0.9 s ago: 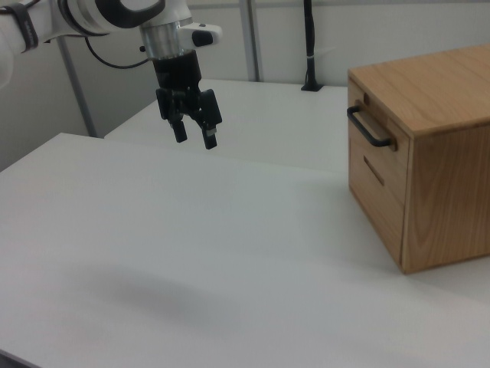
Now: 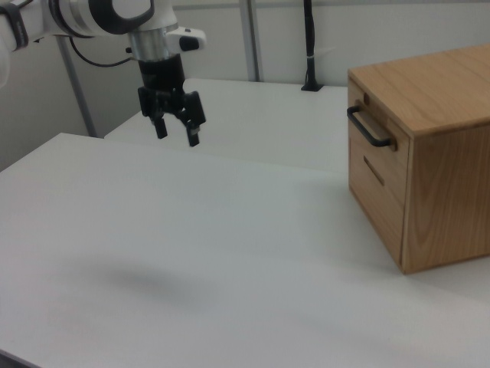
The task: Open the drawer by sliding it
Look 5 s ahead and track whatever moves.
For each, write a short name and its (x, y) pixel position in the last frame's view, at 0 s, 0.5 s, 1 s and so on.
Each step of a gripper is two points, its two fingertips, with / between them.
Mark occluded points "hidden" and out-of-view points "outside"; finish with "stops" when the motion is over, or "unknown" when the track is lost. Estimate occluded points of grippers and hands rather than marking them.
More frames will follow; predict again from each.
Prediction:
wooden drawer with black handle: (431, 132) (431, 132) (431, 132) (431, 132) (431, 132) (431, 132) (427, 132) (405, 136) (367, 141) (339, 146) (321, 149)
gripper: (194, 146)/(165, 139) (226, 131)/(189, 131) (287, 100)/(252, 116) (340, 103)/(308, 128) (365, 116)/(342, 139) (374, 126)/(362, 140) (370, 129)/(365, 136) (341, 134)/(336, 141) (297, 141)/(291, 146) (254, 144)/(249, 148) (237, 143)/(215, 155)

